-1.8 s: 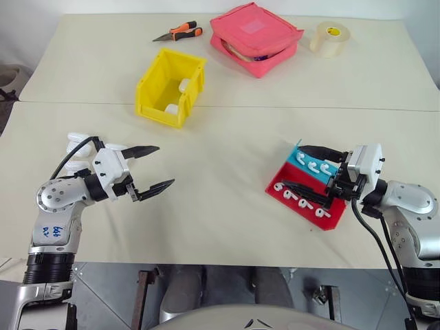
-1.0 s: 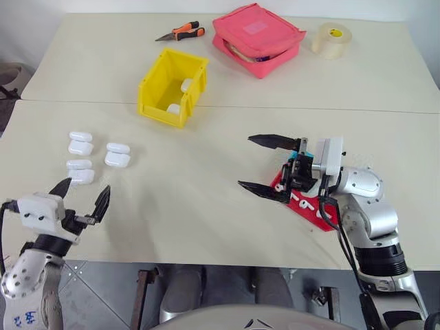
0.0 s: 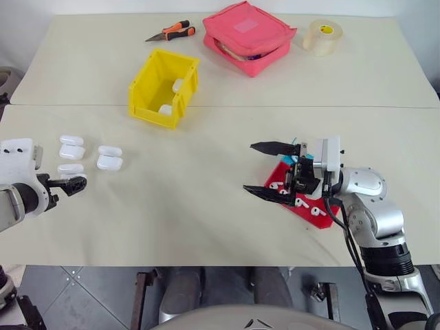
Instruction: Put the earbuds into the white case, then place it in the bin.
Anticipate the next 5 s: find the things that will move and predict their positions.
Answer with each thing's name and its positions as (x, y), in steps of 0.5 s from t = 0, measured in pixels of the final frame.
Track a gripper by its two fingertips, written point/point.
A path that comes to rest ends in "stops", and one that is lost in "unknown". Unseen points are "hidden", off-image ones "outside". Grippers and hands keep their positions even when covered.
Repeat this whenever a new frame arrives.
white earbud case: (71, 175) (71, 177) (70, 178) (70, 181) (68, 183) (68, 187) (143, 157) (235, 158) (258, 168) (261, 173) (262, 173)
white earbud: (318, 212) (317, 211) (317, 211) (316, 210) (316, 210) (316, 210) (322, 213) (322, 213) (325, 215) (328, 216) (329, 217)
left gripper: (60, 180)/(87, 179) (60, 180)/(87, 180) (59, 180)/(88, 181) (58, 182)/(89, 183) (57, 185)/(88, 187) (57, 189)/(87, 191) (136, 153)/(158, 172) (231, 149)/(246, 178) (254, 157)/(267, 189) (256, 161)/(270, 194) (258, 162)/(272, 195)
right gripper: (250, 146)/(243, 186) (250, 145)/(242, 185) (251, 144)/(241, 183) (251, 142)/(239, 181) (249, 141)/(238, 180) (249, 141)/(237, 180) (262, 151)/(250, 188) (353, 176)/(324, 207) (356, 183)/(330, 215) (338, 196)/(318, 227) (329, 208)/(316, 230)

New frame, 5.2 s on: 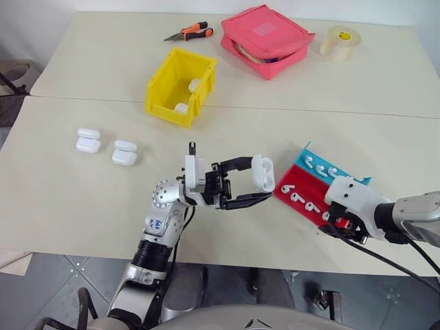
white earbud case: (263, 173) (262, 174) (262, 175) (255, 171) (247, 165) (245, 159) (247, 161) (252, 159) (247, 162) stops
white earbud: (329, 217) (326, 219) (323, 217) (305, 194) (274, 149) (255, 145) (252, 147) (259, 152) (253, 155) stops
left gripper: (258, 162)/(273, 195) (258, 163)/(272, 195) (258, 163)/(272, 195) (251, 160)/(264, 191) (244, 157)/(256, 186) (242, 153)/(254, 181) (244, 155)/(256, 183) (249, 152)/(261, 181) (245, 153)/(257, 183) stops
right gripper: (328, 212)/(318, 228) (326, 216)/(319, 226) (323, 213)/(317, 222) (306, 189)/(300, 197) (275, 141)/(266, 152) (256, 137)/(248, 147) (254, 141)/(246, 149) (263, 145)/(255, 155) (263, 146)/(251, 169) (306, 151)/(288, 179) (345, 153)/(324, 179)

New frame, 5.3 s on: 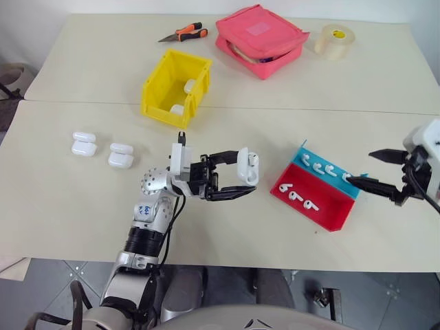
white earbud case: (248, 166) (249, 166) (249, 165) (250, 163) (252, 155) (255, 147) (253, 145) (253, 146) (239, 148) (242, 158) (248, 164)
white earbud: (252, 159) (253, 159) (254, 157) (255, 155) (257, 147) (260, 140) (259, 138) (258, 139) (244, 142) hidden hidden
white earbud: (347, 177) (347, 177) (346, 176) (340, 173) (312, 159) (285, 145) (264, 143) (261, 151) (245, 156) hidden hidden
left gripper: (245, 156)/(256, 188) (245, 156)/(258, 187) (246, 155)/(259, 186) (247, 153)/(260, 184) (249, 146)/(262, 177) (251, 140)/(264, 170) (251, 139)/(263, 168) (250, 140)/(262, 168) (237, 140)/(245, 168) (242, 146)/(245, 175) (250, 151)/(250, 179)
right gripper: (368, 154)/(346, 179) (357, 158)/(341, 178) (349, 165)/(340, 179) (339, 166)/(335, 176) (313, 151)/(307, 161) (287, 136)/(280, 146) (266, 134)/(260, 144) (264, 143)/(258, 153) (282, 157)/(275, 166) (278, 168)/(273, 175) (277, 174)/(274, 177)

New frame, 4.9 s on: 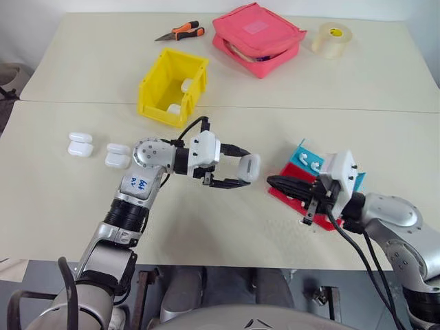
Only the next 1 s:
white earbud case: (249, 168) (205, 125) (152, 77)
left gripper: (251, 153)/(250, 182) (203, 118)/(213, 136) (144, 78)/(166, 82)
right gripper: (269, 177)/(267, 181) (288, 159)/(275, 178) (302, 140)/(275, 179)

